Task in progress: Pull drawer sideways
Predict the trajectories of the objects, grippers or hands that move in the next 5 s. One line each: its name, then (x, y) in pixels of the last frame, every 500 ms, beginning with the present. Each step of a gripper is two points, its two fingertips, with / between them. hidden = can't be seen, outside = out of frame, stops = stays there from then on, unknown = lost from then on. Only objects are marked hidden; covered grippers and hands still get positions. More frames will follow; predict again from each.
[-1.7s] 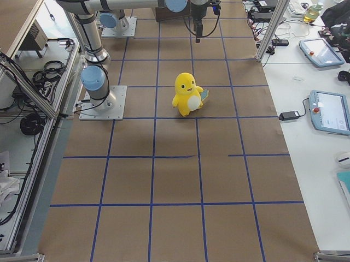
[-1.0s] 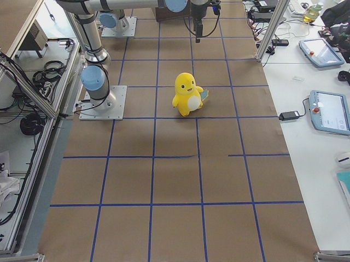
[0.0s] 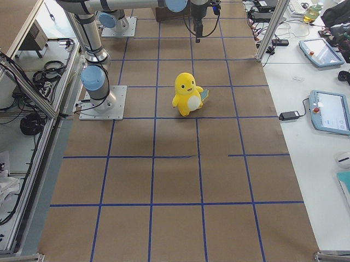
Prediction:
robot's left gripper: (188, 5)/(192, 15) (184, 6)/(187, 18) (182, 3)/(183, 15) outside/(183, 12) outside/(180, 10) outside/(180, 8) outside/(179, 6) stops

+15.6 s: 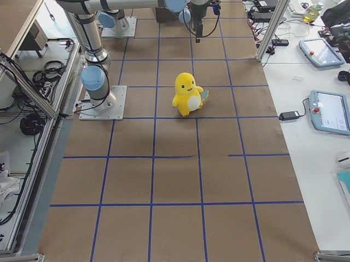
robot's left gripper: (181, 1)/(181, 4) (182, 2)/(181, 5) (183, 3)/(182, 6) (183, 5)/(183, 8) (183, 6)/(183, 9) (184, 6)/(184, 9) (184, 7)/(184, 10) (185, 5)/(183, 12) (186, 2)/(185, 10) stops

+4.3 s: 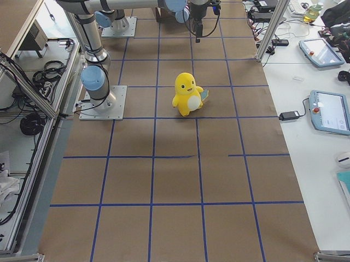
robot's left gripper: (186, 2)/(184, 10) (185, 2)/(184, 9) (187, 2)/(185, 10) (186, 4)/(185, 12) (186, 4)/(184, 12) (186, 4)/(184, 12) (185, 4)/(184, 12) (186, 2)/(184, 11) (185, 3)/(184, 13) outside/(186, 11) outside

